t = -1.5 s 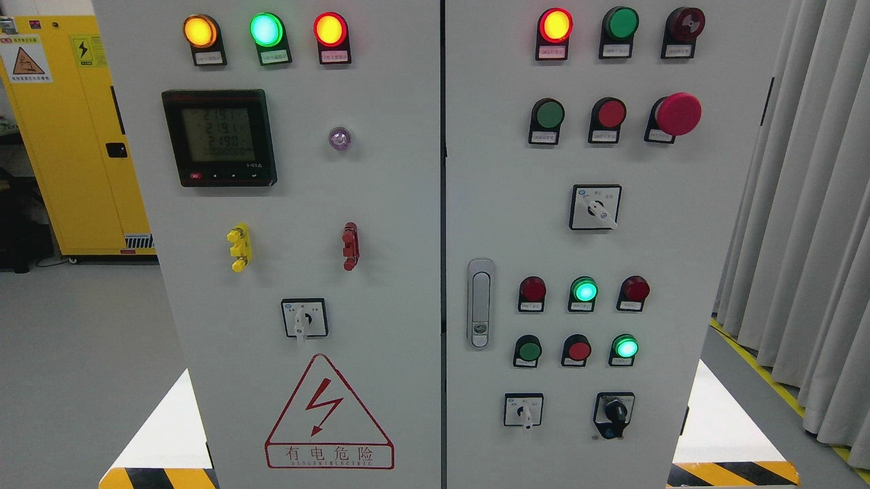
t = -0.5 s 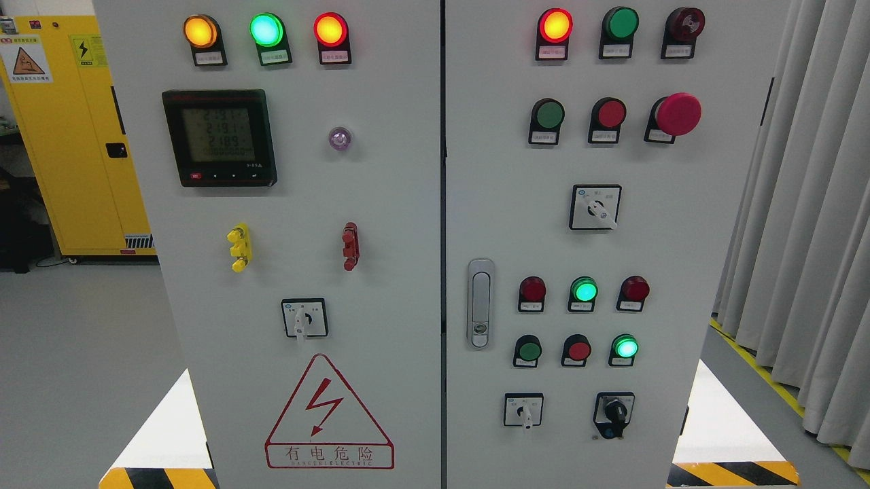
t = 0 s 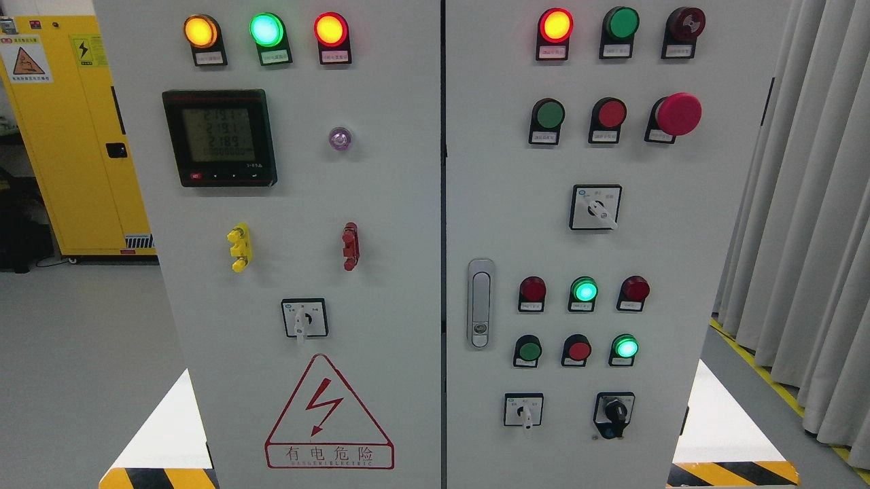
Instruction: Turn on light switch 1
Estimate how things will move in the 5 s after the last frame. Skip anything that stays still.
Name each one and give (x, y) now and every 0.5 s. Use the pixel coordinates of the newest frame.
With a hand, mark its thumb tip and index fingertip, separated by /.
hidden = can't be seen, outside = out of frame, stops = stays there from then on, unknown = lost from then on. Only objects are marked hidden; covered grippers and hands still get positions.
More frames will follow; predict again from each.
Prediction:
grey robot hand: outside outside outside outside outside (262, 467)/(247, 465) (273, 429)/(255, 429) (281, 398)/(262, 402) (289, 373)/(269, 378) (291, 363)/(269, 368) (294, 356)/(272, 363)

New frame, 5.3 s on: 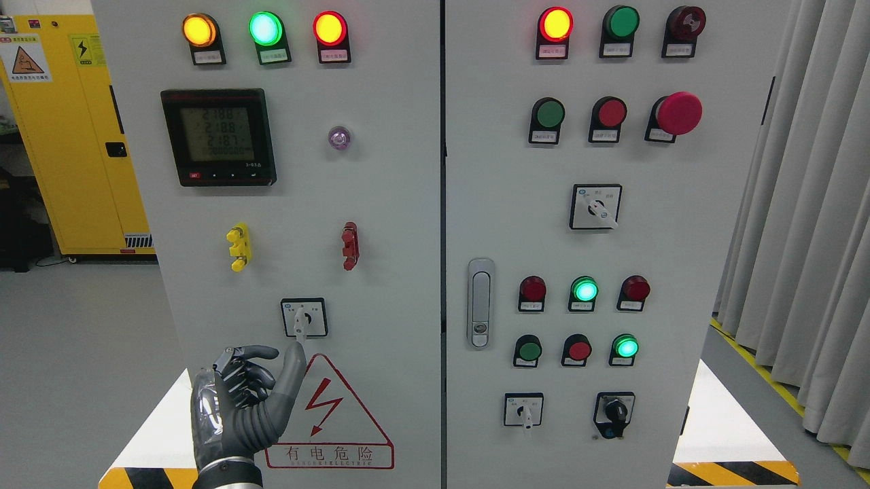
grey robot hand: (296, 345)/(276, 353) (301, 340)/(282, 347) (306, 334)/(287, 343) (309, 330)/(291, 340) (311, 327)/(293, 339) (312, 325)/(293, 338) stops

